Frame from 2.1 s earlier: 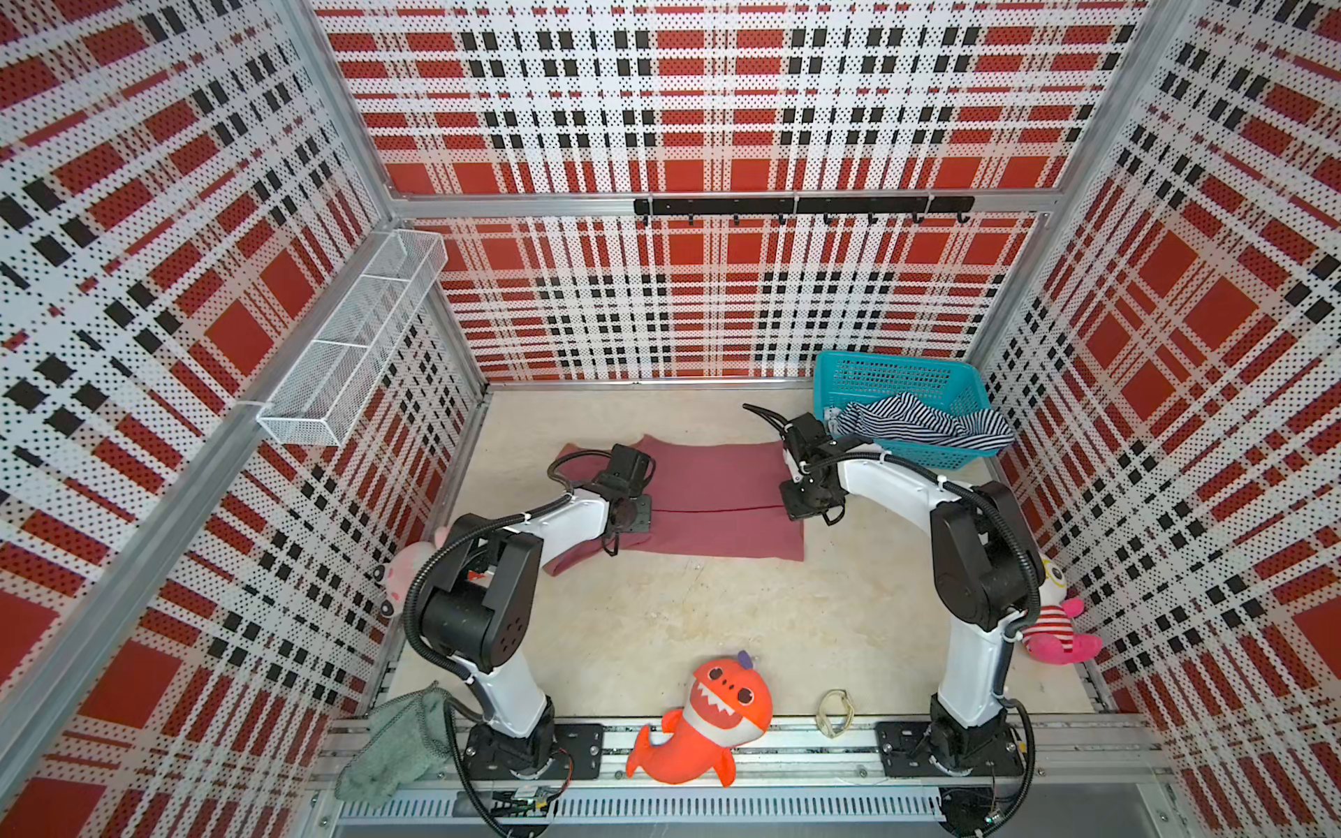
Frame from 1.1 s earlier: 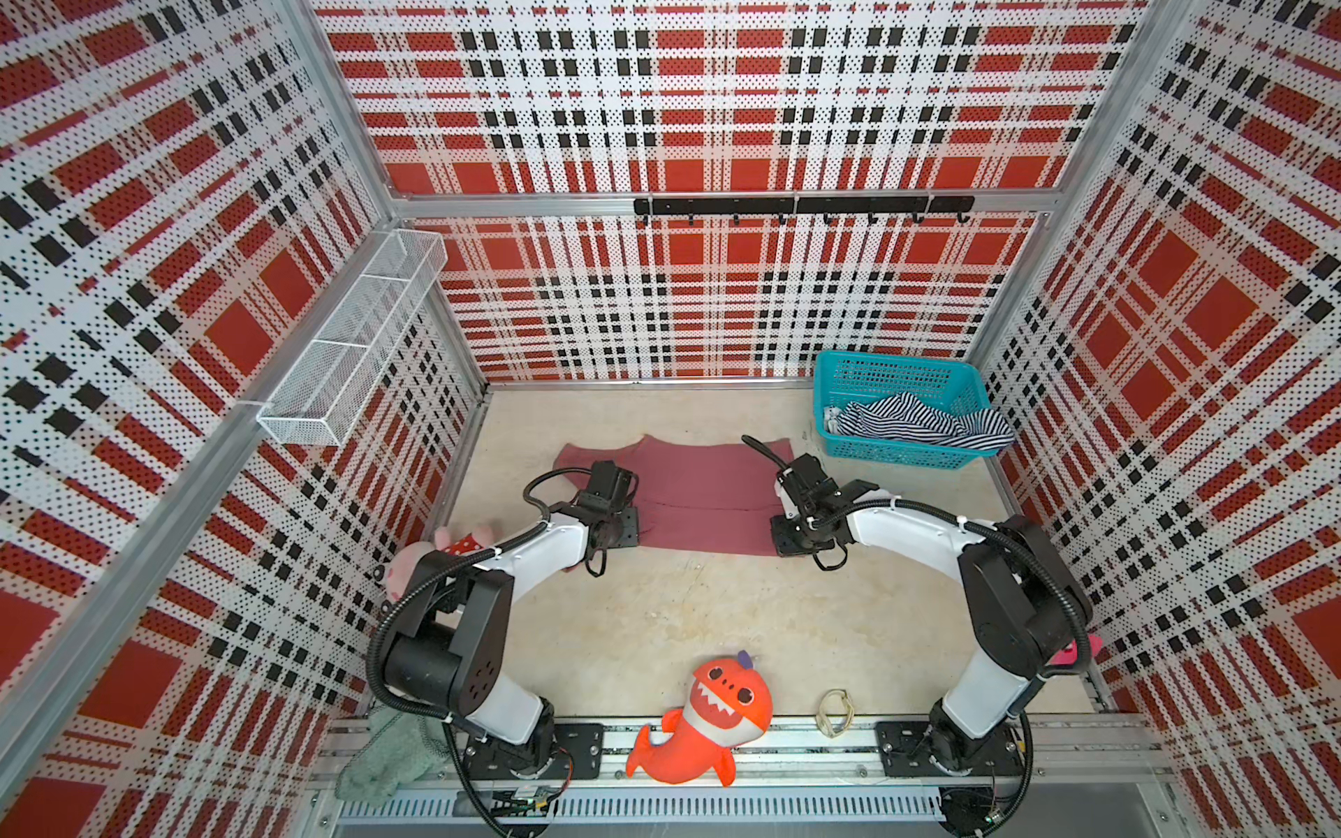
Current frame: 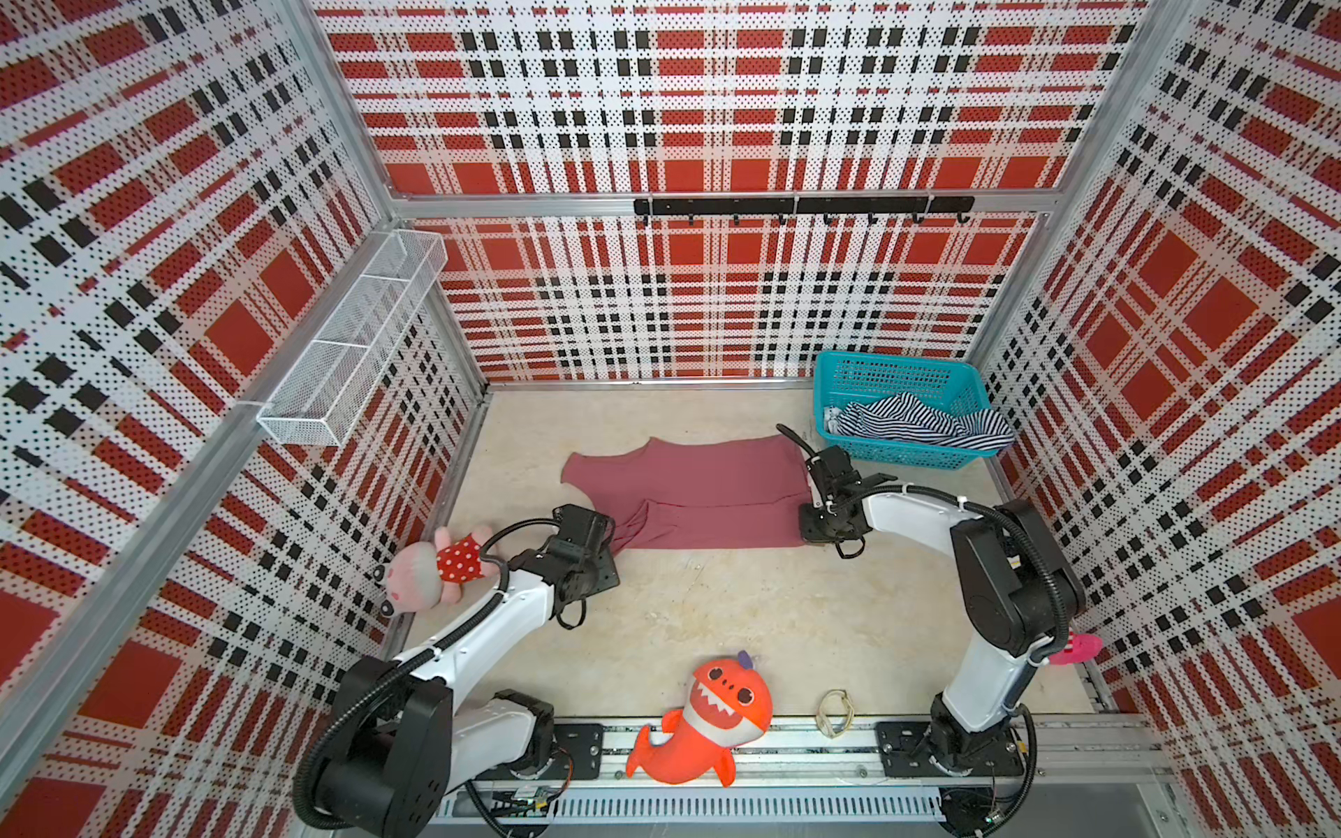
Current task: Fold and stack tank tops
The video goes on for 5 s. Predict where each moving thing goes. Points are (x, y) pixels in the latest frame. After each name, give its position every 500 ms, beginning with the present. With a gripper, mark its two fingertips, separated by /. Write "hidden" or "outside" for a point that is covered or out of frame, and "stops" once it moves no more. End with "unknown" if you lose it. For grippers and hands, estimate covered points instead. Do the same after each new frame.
left gripper: (610, 566)/(616, 580) (603, 574)/(606, 578) (600, 566)/(602, 570) (590, 535)/(593, 540) (578, 505)/(580, 511) (564, 495)/(569, 511) (635, 481)/(636, 500) (593, 500)/(598, 517) (583, 473)/(588, 490) (643, 435)/(645, 453) (684, 426)/(684, 442)
right gripper: (805, 524)/(805, 530) (805, 524)/(805, 530) (805, 524)/(805, 530) (805, 524)/(805, 530) (806, 524)/(806, 530) (811, 524)/(811, 530) (803, 496)/(803, 515) (795, 495)/(795, 514) (796, 473)/(796, 492) (790, 432)/(790, 451) (787, 407)/(787, 426)

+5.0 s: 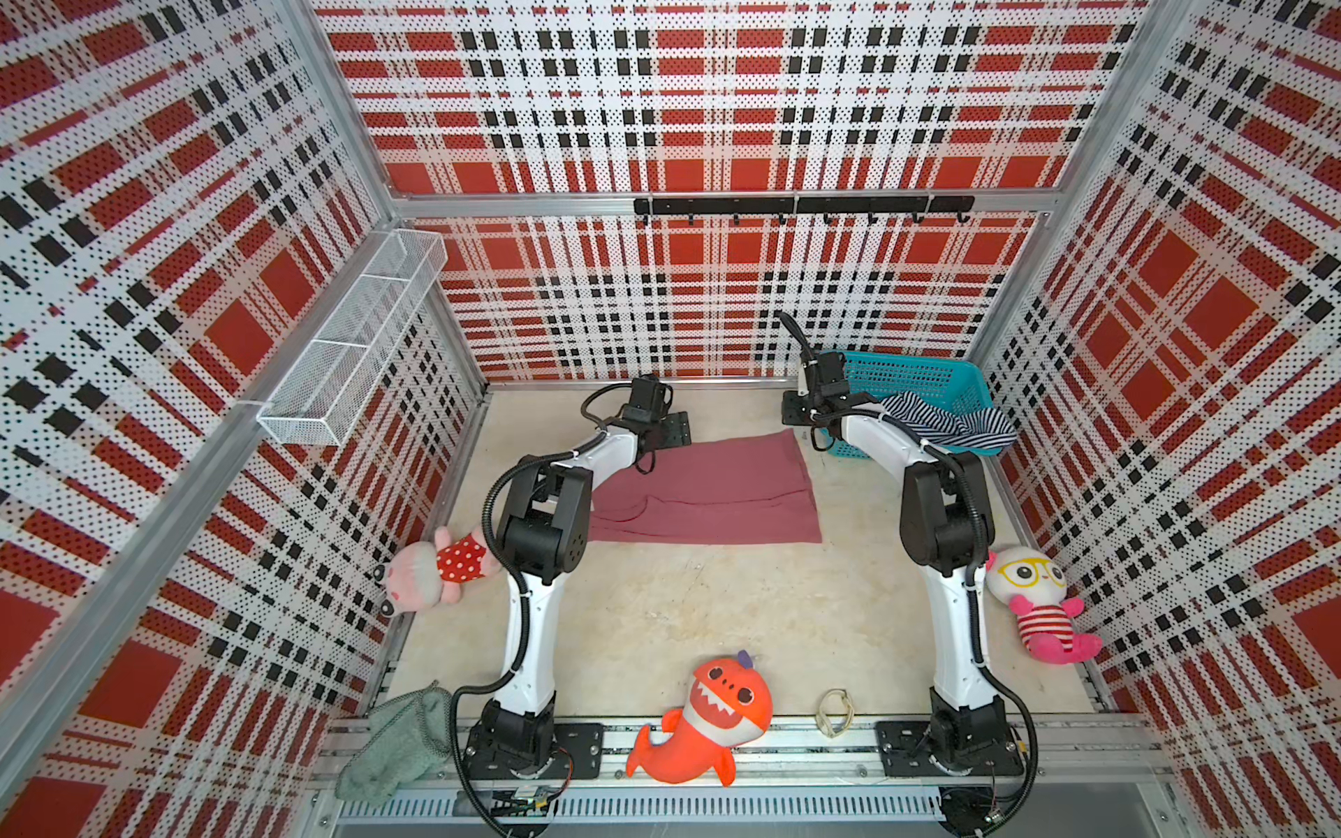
dark red tank top: (691, 492) (691, 492) (688, 490) (676, 488) (673, 490) (676, 501) (681, 519) stops
left gripper: (685, 425)/(685, 442) (673, 435)/(675, 440) (651, 442)/(653, 446) (638, 440)/(640, 444) (637, 448)/(639, 452) (639, 458)/(641, 462) (645, 478)/(647, 482) (644, 479)/(646, 486) (639, 472)/(641, 483) (634, 465)/(636, 481) (632, 455)/(634, 472)
right gripper: (788, 406)/(788, 425) (782, 420)/(782, 429) (780, 421)/(780, 426) (764, 433)/(764, 445) (771, 463)/(771, 476) (776, 502)/(776, 510) (790, 539)/(790, 546) (787, 526)/(787, 535) (777, 494)/(777, 507) (767, 463)/(767, 479) (770, 444)/(770, 462)

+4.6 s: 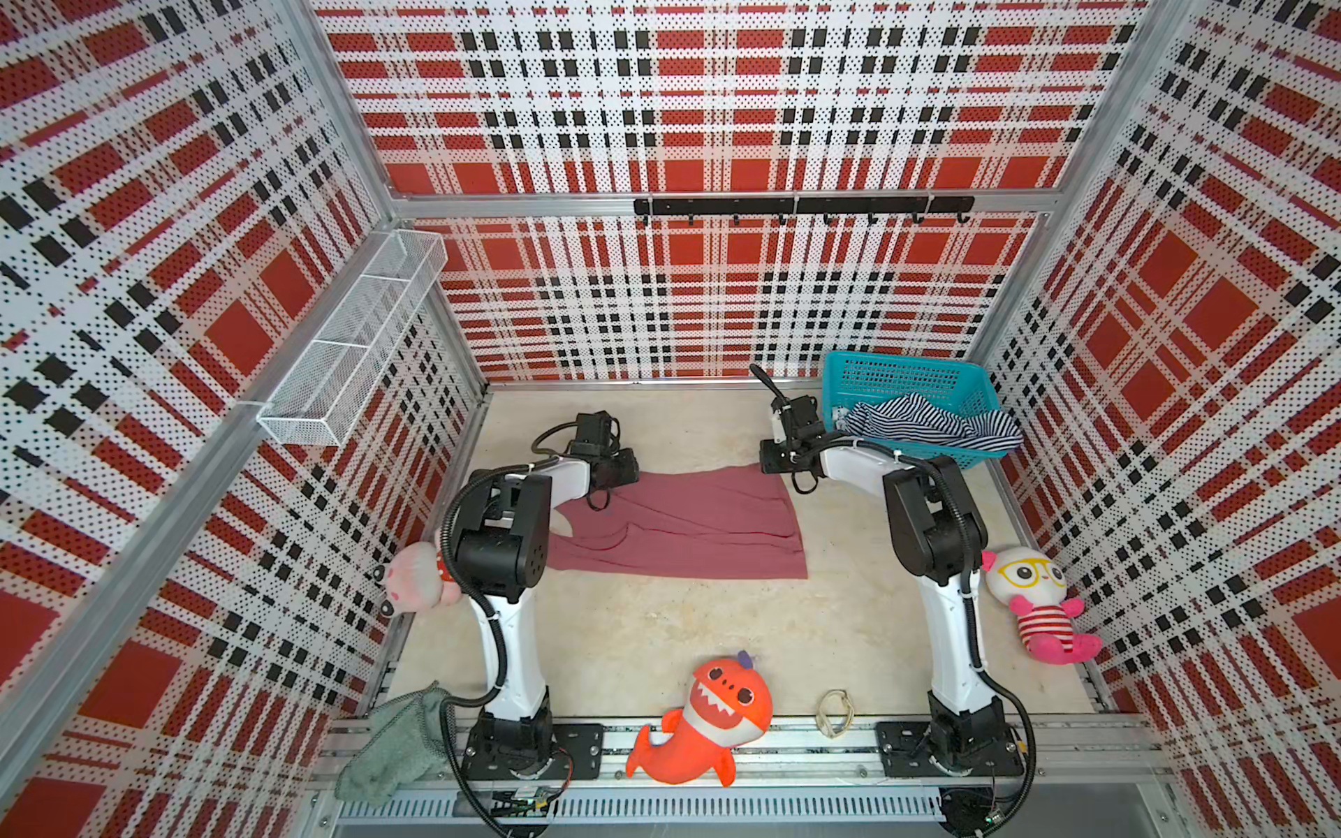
left gripper: (633, 463)/(635, 480) (631, 453)/(633, 469) (627, 453)/(629, 469) (627, 459)/(629, 467) (631, 459)/(631, 465) (639, 455)/(639, 463) (641, 457)/(641, 461) (652, 448)/(652, 453) (637, 455)/(637, 459) (630, 466)/(630, 470) (624, 500)/(624, 504)
right gripper: (765, 455)/(765, 471) (772, 441)/(772, 459) (771, 448)/(771, 465) (777, 463)/(777, 469) (777, 459)/(777, 463) (777, 459)/(777, 463) (777, 457)/(777, 461) (780, 457)/(780, 461) (784, 447)/(784, 451) (788, 464)/(788, 468) (791, 488)/(791, 493)

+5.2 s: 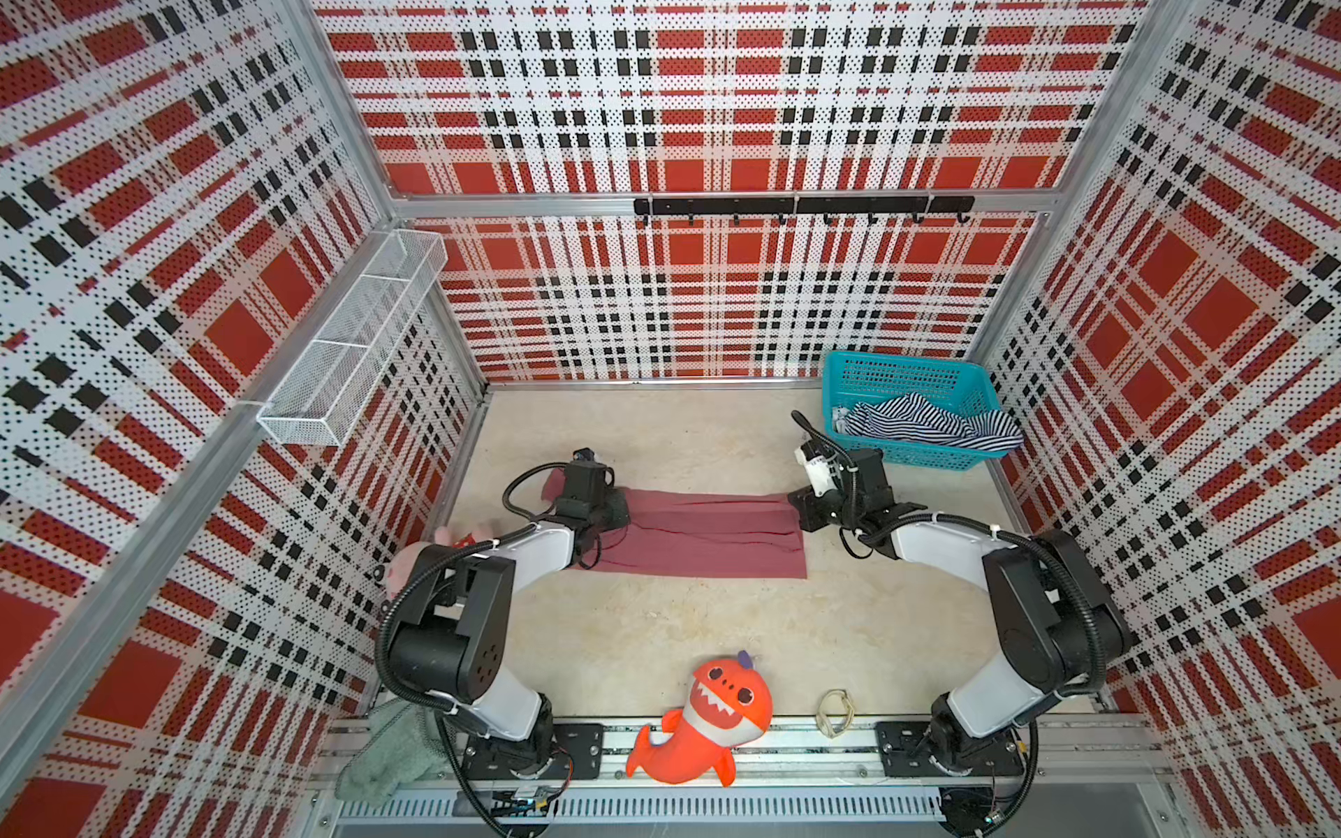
dark red tank top: (681, 532) (681, 534) (681, 534) (681, 534) (681, 534) (683, 532) (696, 513) (710, 499) stops
left gripper: (622, 511)/(622, 515) (626, 518)/(627, 526) (643, 502)/(647, 518) (652, 526)/(654, 536) (652, 528)/(654, 534) (654, 523)/(656, 529) (677, 485)/(679, 491) (713, 445)/(713, 454) (676, 421)/(676, 440) (677, 456)/(679, 464) (682, 450)/(683, 460)
right gripper: (792, 497)/(792, 501) (794, 516)/(795, 524) (778, 499)/(782, 518) (760, 528)/(760, 547) (792, 526)/(789, 545) (764, 515)/(762, 532) (781, 543)/(780, 553) (766, 565)/(766, 584) (760, 523)/(760, 541) (754, 554)/(754, 568) (750, 572)/(749, 587)

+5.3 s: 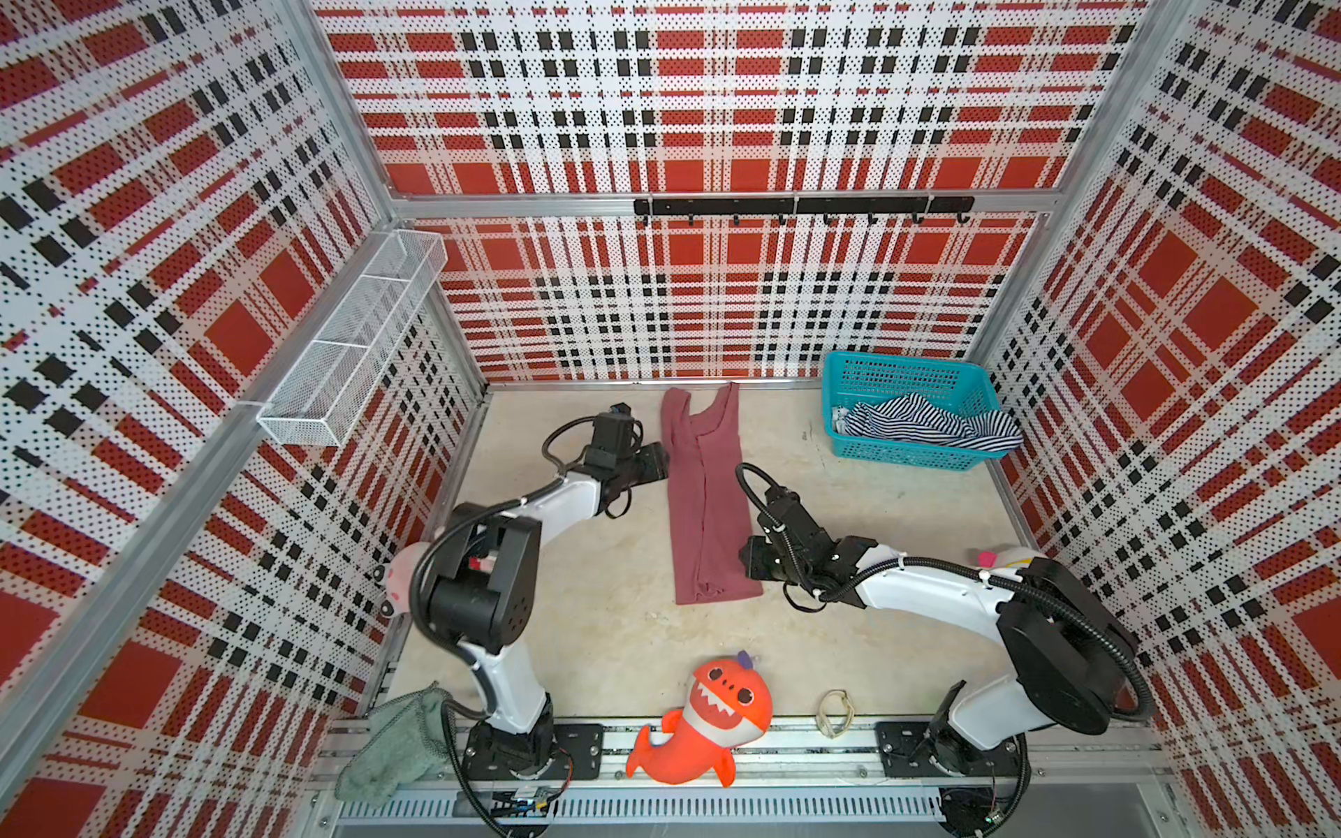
left gripper: (662, 457)/(666, 476) (681, 545)/(687, 561) (665, 541)/(673, 558) (674, 559)/(681, 576) (677, 573)/(681, 587) (677, 585)/(679, 595) (677, 597)/(677, 604) (668, 607)/(668, 612) (656, 616)/(656, 620) (652, 600)/(654, 617) (692, 584)/(692, 603)
right gripper: (750, 555)/(750, 574) (742, 561)/(742, 580) (761, 561)/(761, 580) (773, 558)/(770, 577) (772, 563)/(769, 579) (768, 571)/(766, 582) (763, 579)/(763, 586) (767, 587)/(767, 593) (773, 595)/(773, 601) (759, 583)/(757, 600) (758, 580)/(756, 599)

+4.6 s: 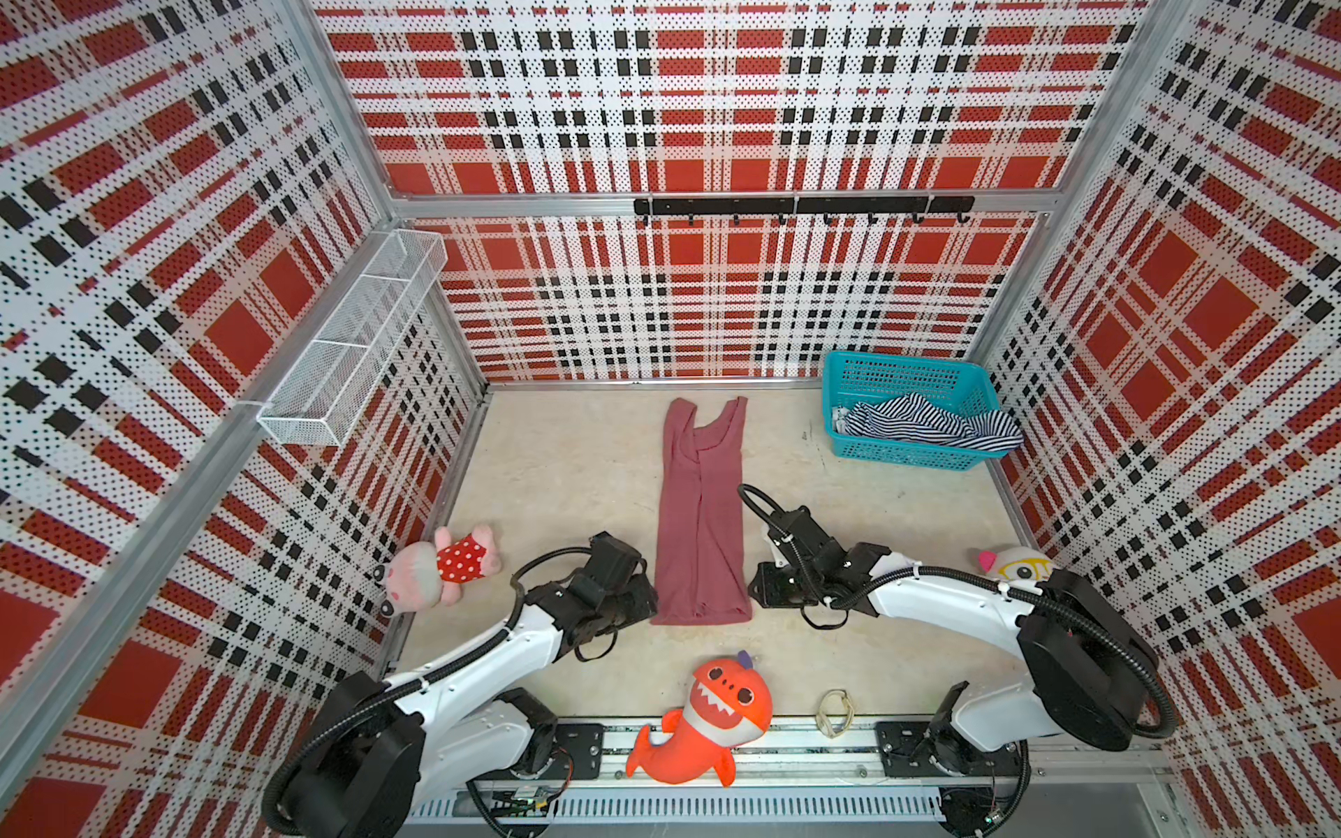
dark red tank top: (702, 517) (702, 517) (702, 517) (701, 518) (700, 521) (698, 524) (698, 524) (698, 524) (700, 512) (700, 494) (699, 487)
left gripper: (652, 597)/(654, 616) (702, 580)/(702, 599) (702, 589)/(702, 605) (705, 589)/(705, 596) (700, 598)/(701, 606) (696, 608)/(698, 616) (666, 593)/(670, 609) (659, 617)/(660, 624) (667, 582)/(667, 586) (669, 536)/(669, 540) (670, 493)/(671, 501)
right gripper: (756, 580)/(754, 599) (758, 580)/(756, 599) (767, 580)/(765, 599) (768, 580)/(766, 599) (763, 579)/(762, 598) (758, 578)/(758, 597) (741, 605)/(741, 621) (747, 618)/(747, 624) (740, 584)/(740, 588) (738, 537)/(738, 542) (735, 501)/(735, 508)

